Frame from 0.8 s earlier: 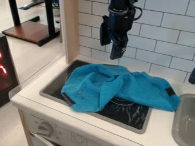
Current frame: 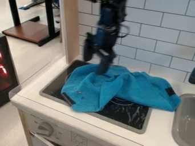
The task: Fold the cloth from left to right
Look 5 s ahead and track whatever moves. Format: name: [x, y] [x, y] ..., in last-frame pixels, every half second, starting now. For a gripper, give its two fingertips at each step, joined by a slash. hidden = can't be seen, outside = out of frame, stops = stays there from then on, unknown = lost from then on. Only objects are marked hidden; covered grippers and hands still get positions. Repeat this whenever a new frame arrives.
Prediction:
blue cloth: [118, 87] [118, 87] [118, 87] [118, 87] [118, 87] [117, 87] [117, 87] [117, 86] [126, 85] [133, 84] [137, 86]
black robot gripper: [87, 61]/[99, 74] [63, 79]/[81, 86] [53, 90]/[75, 92] [49, 91]/[71, 93] [50, 96]/[67, 99] [51, 94]/[64, 97] [52, 93]/[60, 94] [55, 87]/[59, 88] [90, 69]/[93, 70] [125, 67]/[128, 68] [136, 83]/[139, 84]

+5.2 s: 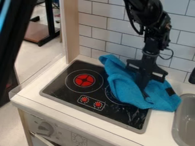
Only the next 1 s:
black robot gripper: [139, 90]/[142, 91] [137, 89]/[142, 91] [130, 84]/[148, 93]

